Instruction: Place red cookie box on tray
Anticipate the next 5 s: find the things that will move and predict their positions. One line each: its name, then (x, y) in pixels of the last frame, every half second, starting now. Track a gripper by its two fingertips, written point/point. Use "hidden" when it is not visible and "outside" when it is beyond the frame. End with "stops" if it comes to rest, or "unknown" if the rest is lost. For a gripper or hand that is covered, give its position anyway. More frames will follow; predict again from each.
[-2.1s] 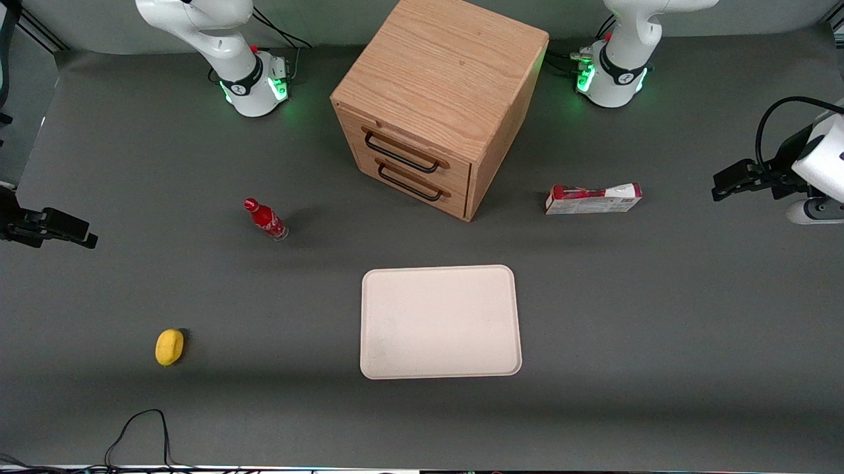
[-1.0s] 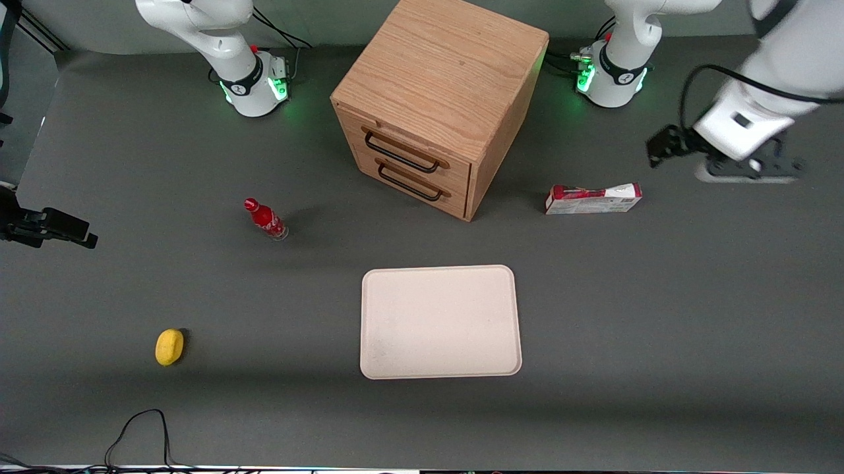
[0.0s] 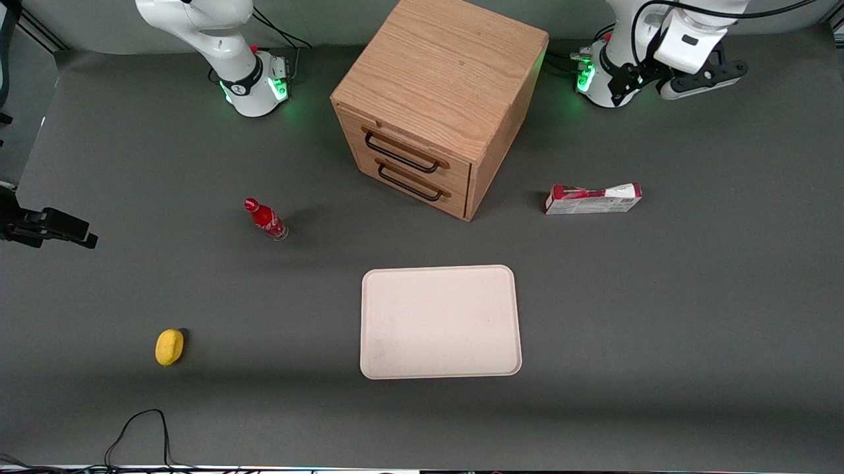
red and white cookie box: (593, 199) (593, 199) (593, 199) (593, 199) (593, 199) (593, 199) (594, 199) (595, 199) (604, 199) (650, 187) (706, 164)
gripper: (616, 103)/(657, 91) (625, 119)/(640, 85) (628, 145)/(620, 108) (610, 184)/(602, 151) (598, 202)/(592, 170) (594, 207)/(588, 176) (593, 208)/(588, 182) (590, 198)/(589, 195) (599, 198)/(599, 197) (652, 183)/(652, 181) (700, 156)/(699, 154)

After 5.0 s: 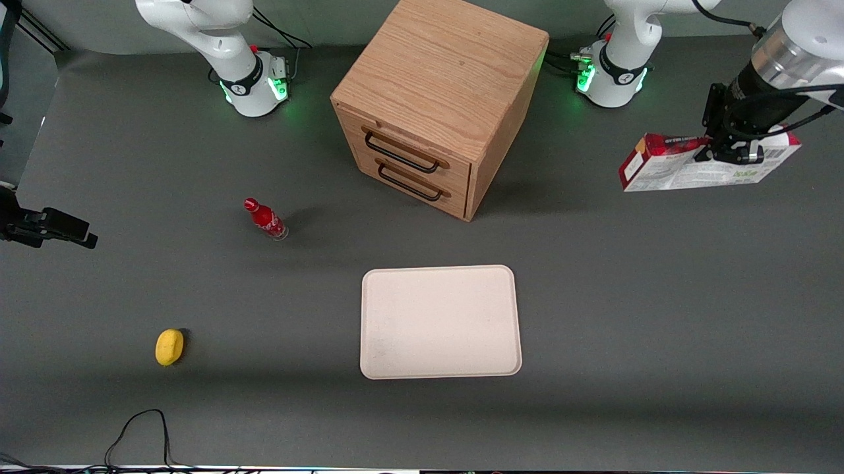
red and white cookie box: (711, 162) (677, 223) (612, 255) (560, 254) (531, 269) (505, 290) (501, 303) (502, 316) stops
gripper: (700, 159)/(700, 158) (682, 233)/(682, 231) (601, 252)/(602, 251) (556, 249)/(558, 248) (529, 243)/(530, 243) (507, 282)/(509, 283) (497, 302)/(498, 302) (499, 313)/(500, 313) (499, 315)/(505, 315) (492, 307)/(530, 307) (528, 242)/(580, 238)

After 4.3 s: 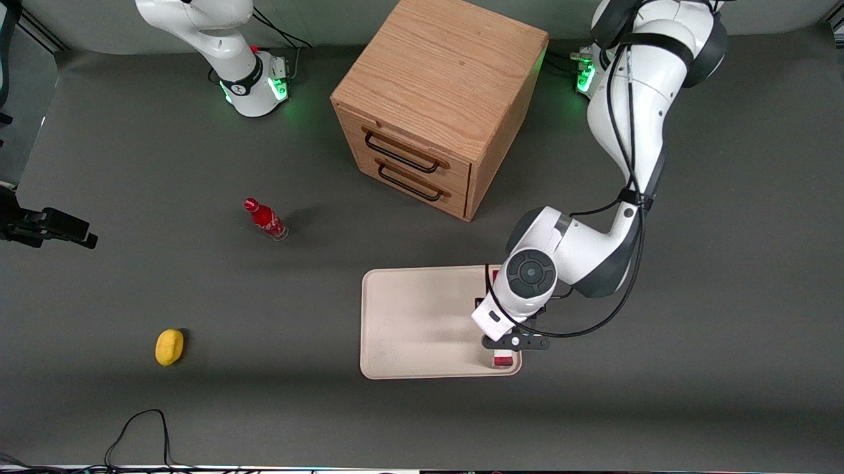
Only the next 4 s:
gripper: (493, 313)/(520, 313) (510, 269)/(558, 266) (584, 221)/(640, 216) (681, 197)/(738, 192) (718, 200)/(772, 190) stops

